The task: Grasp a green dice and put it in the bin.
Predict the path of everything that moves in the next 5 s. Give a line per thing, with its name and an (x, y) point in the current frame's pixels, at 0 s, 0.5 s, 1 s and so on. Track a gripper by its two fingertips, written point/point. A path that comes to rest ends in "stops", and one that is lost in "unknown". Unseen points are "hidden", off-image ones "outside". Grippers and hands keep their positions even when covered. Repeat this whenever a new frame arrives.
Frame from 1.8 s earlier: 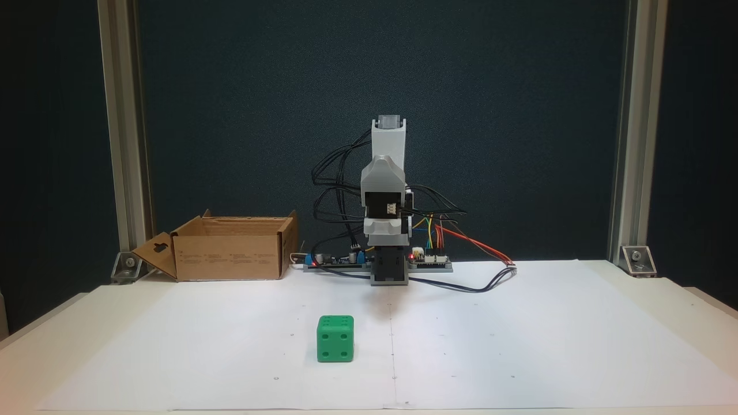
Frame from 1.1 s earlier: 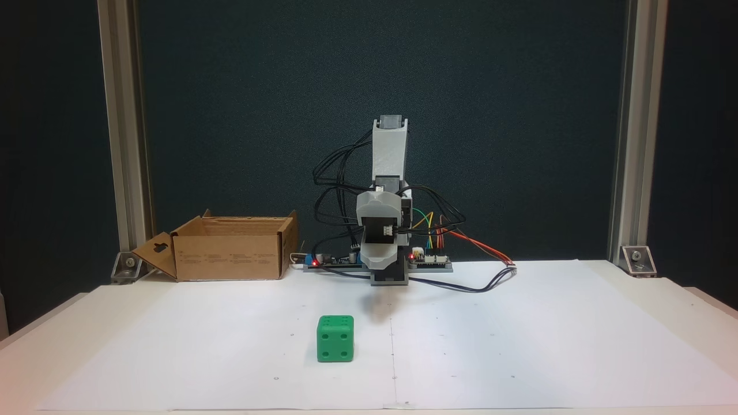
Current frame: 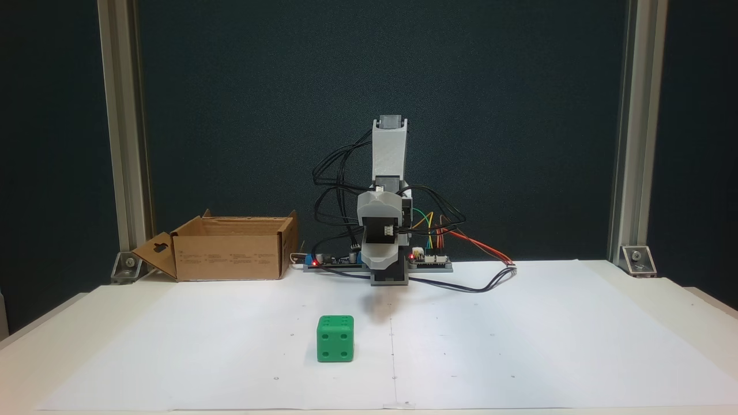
gripper: (381, 202)/(383, 250) (388, 204)/(389, 252) (380, 238)/(382, 279) (365, 243)/(372, 269) (358, 213)/(369, 222) (345, 222)/(359, 220) (353, 226)/(356, 223) (339, 222)/(344, 222) (330, 240)/(339, 236) (330, 257)/(340, 248) (331, 265)/(340, 255)

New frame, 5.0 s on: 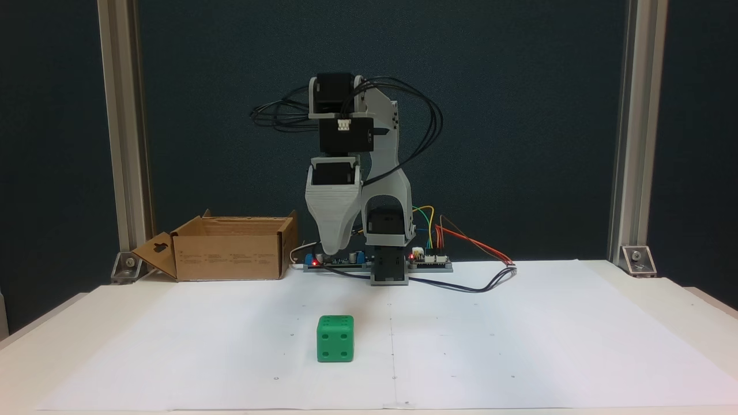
green dice: (336, 339) (336, 339) (336, 339) (336, 339) (336, 339) (336, 339) (336, 339) (336, 339) (337, 336) (342, 253) (313, 178)
gripper: (331, 265)/(340, 255) (333, 286)/(342, 271) (330, 312)/(338, 292) (327, 326)/(336, 304) (326, 343)/(336, 320) (326, 366)/(336, 339) (324, 376)/(334, 348) (327, 380)/(336, 353) (330, 371)/(335, 357) (330, 291)/(336, 284) (305, 186)/(315, 193)

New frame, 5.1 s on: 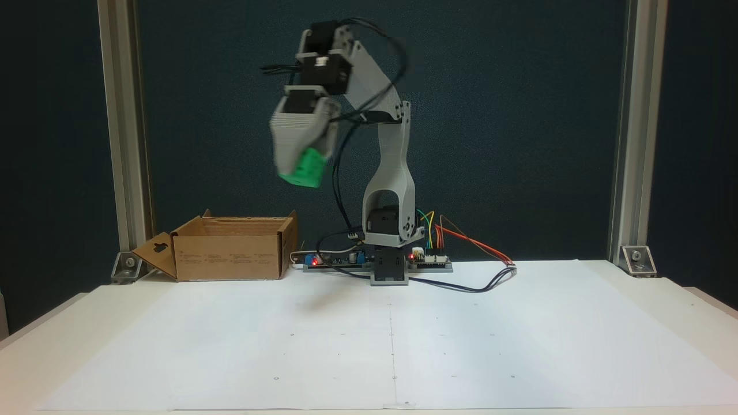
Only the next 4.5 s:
green dice: (303, 166) (249, 173) hidden hidden hidden hidden hidden hidden hidden hidden
gripper: (283, 174)/(295, 182) (224, 172)/(242, 178) (210, 220)/(227, 223) (204, 225)/(232, 229) (170, 132)/(208, 160) (364, 162)/(370, 192) (382, 178)/(383, 219) (384, 204)/(384, 250) (385, 193)/(385, 242) (386, 170)/(385, 221)

